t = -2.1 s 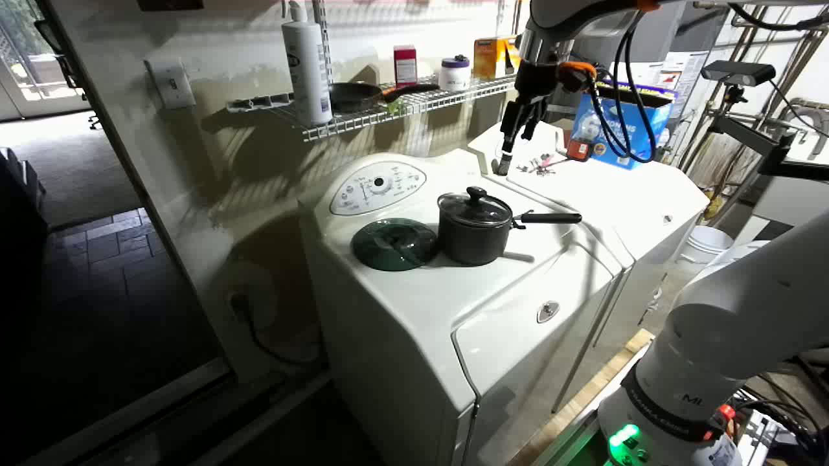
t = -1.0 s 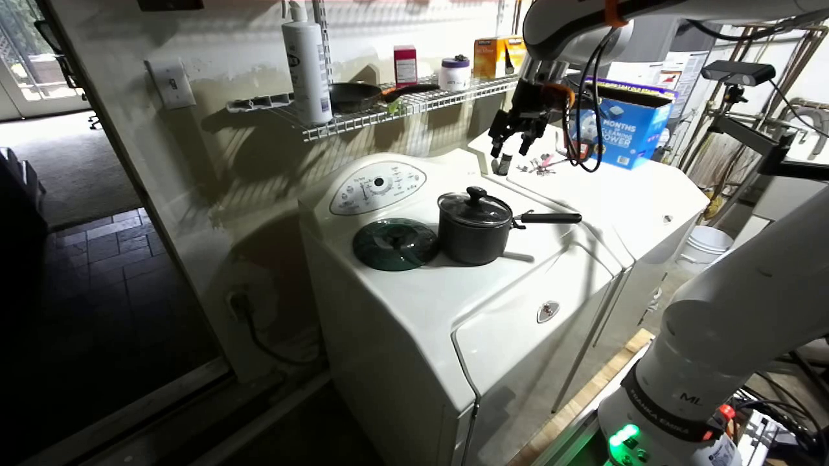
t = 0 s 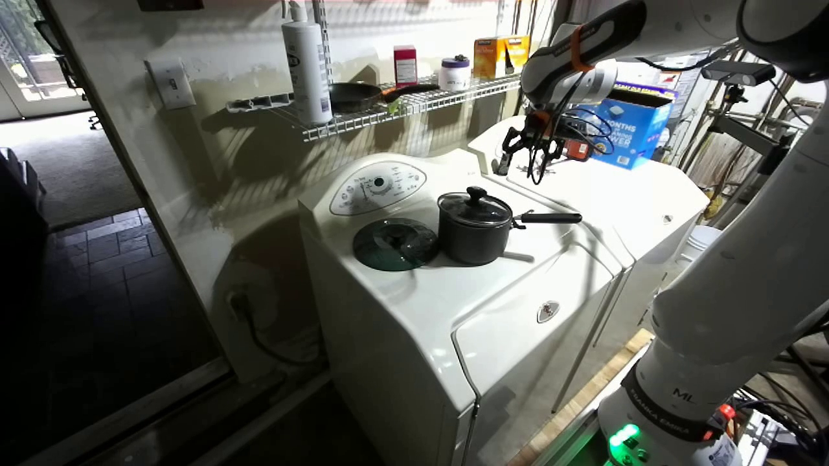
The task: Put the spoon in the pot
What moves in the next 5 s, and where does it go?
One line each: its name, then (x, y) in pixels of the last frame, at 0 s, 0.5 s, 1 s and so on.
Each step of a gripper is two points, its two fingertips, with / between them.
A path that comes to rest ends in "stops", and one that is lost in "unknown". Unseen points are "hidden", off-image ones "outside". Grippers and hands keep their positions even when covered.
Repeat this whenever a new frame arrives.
gripper: (541, 170)/(510, 165) (550, 187)/(520, 183) (551, 188)/(520, 184) (544, 199)/(514, 194) (536, 210)/(508, 202) (535, 217)/(509, 208) (528, 216)/(510, 210) (528, 216)/(508, 210) (525, 217)/(513, 213) stops

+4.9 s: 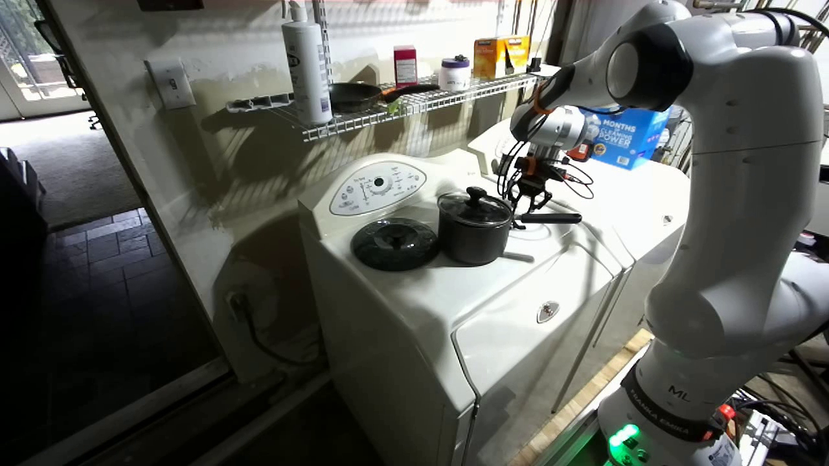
metal spoon: (519, 217) (519, 217) (518, 217) (515, 213) (510, 200) (505, 187) (501, 184) (506, 183) (517, 179) (517, 184) hidden
gripper: (526, 219)/(514, 215) (523, 219)/(515, 216) (519, 218)/(516, 217) (519, 217)/(516, 217) (519, 205)/(517, 204) (516, 181)/(514, 180) (506, 173)/(504, 172) (508, 169)/(506, 168) (524, 161)/(522, 160) (521, 166)/(519, 166) (510, 152)/(507, 151)

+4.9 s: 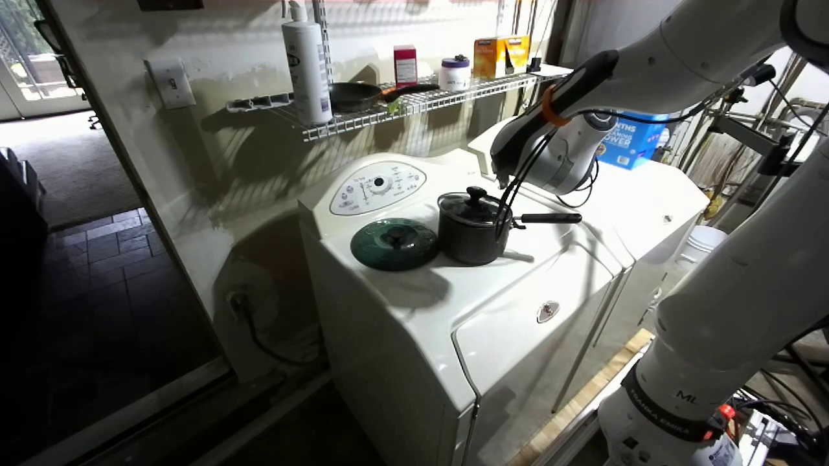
gripper: (511, 156)/(509, 155) (508, 144)/(505, 143) (509, 146)/(506, 145) (518, 133)/(516, 132) (515, 149)/(513, 149) (506, 153)/(503, 152) (497, 154)/(494, 154) stops

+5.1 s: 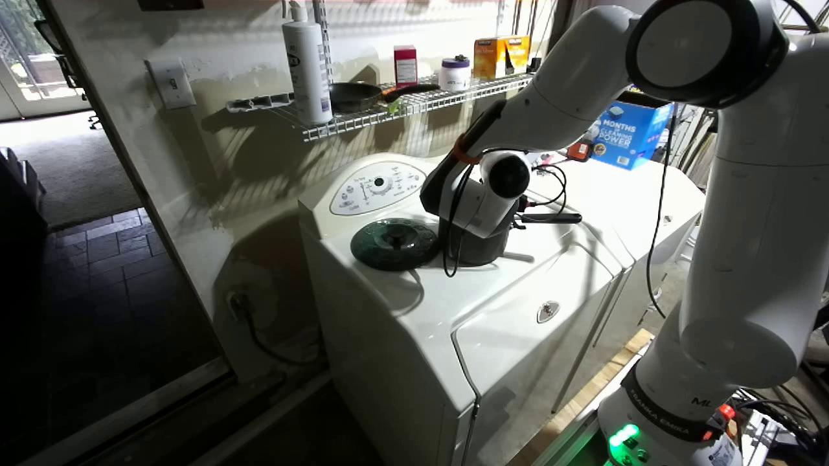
gripper: (492, 157)/(490, 156) (490, 159)/(487, 159) (489, 160)/(486, 160) (488, 163)/(485, 162) (487, 164)/(484, 164) (487, 165)/(485, 165) (488, 168)/(486, 168) (490, 170)/(487, 170) (488, 174)/(485, 174) stops

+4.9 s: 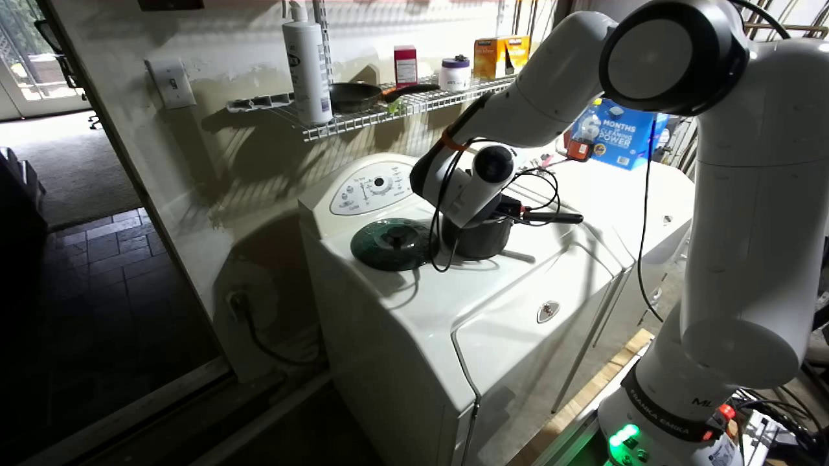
gripper: (489, 176)/(486, 176) (488, 178)/(485, 178) (490, 179)/(484, 179) (490, 179)/(484, 178) (491, 179)/(484, 178) (491, 179)/(484, 178) (494, 179)/(483, 178) (503, 176)/(476, 175) (505, 175)/(474, 173) (507, 161)/(475, 157) (512, 166)/(479, 163)

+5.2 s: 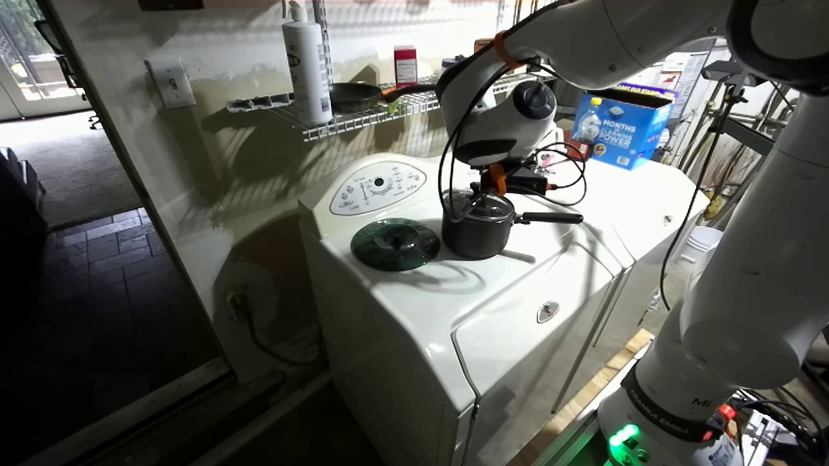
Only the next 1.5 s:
gripper: (516, 173)/(482, 171) (518, 169)/(483, 168) (525, 143)/(489, 141) (527, 138)/(490, 136)

